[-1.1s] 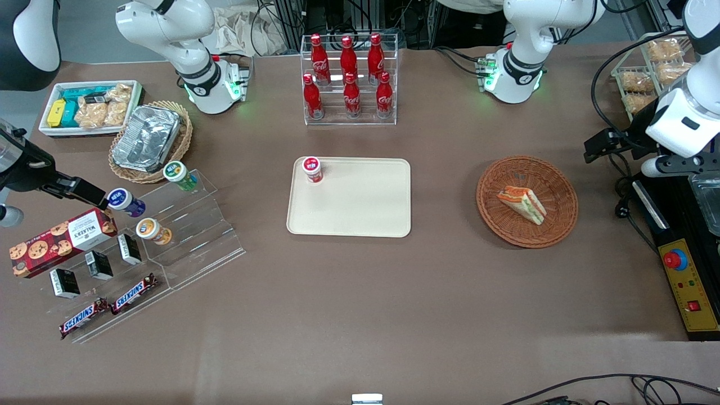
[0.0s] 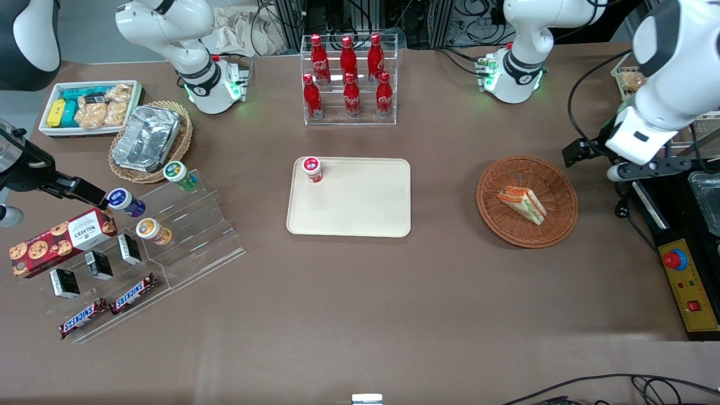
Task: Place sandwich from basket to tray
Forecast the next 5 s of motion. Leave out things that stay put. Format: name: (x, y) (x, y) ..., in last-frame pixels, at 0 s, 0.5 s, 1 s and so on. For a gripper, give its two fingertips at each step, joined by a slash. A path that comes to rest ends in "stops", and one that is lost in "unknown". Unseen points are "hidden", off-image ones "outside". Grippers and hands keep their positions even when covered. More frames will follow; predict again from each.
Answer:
wrapped triangular sandwich: (523, 204) (523, 204) (523, 204) (523, 204) (523, 204) (523, 204) (527, 202) (547, 192) (538, 180) (484, 177) (443, 181)
gripper: (567, 164)/(606, 158) (560, 171)/(594, 160) (542, 190)/(566, 171) (529, 199)/(549, 178) (522, 210)/(537, 188) (517, 209)/(532, 188) (520, 203)/(526, 194) (545, 190)/(549, 185) (538, 173)/(543, 170) (481, 164)/(486, 162) (437, 161)/(443, 161)

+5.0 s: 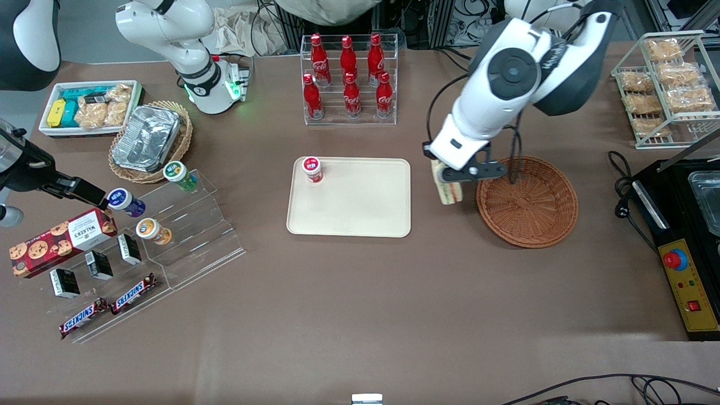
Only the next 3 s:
wrapped triangular sandwich: (447, 180) (404, 191) (390, 201) (385, 205) stops
gripper: (440, 161)/(446, 160) (398, 173)/(404, 173) (385, 186)/(390, 187) (379, 187)/(390, 189) (395, 181)/(427, 185) (473, 168)/(511, 174) (546, 173)/(587, 173)

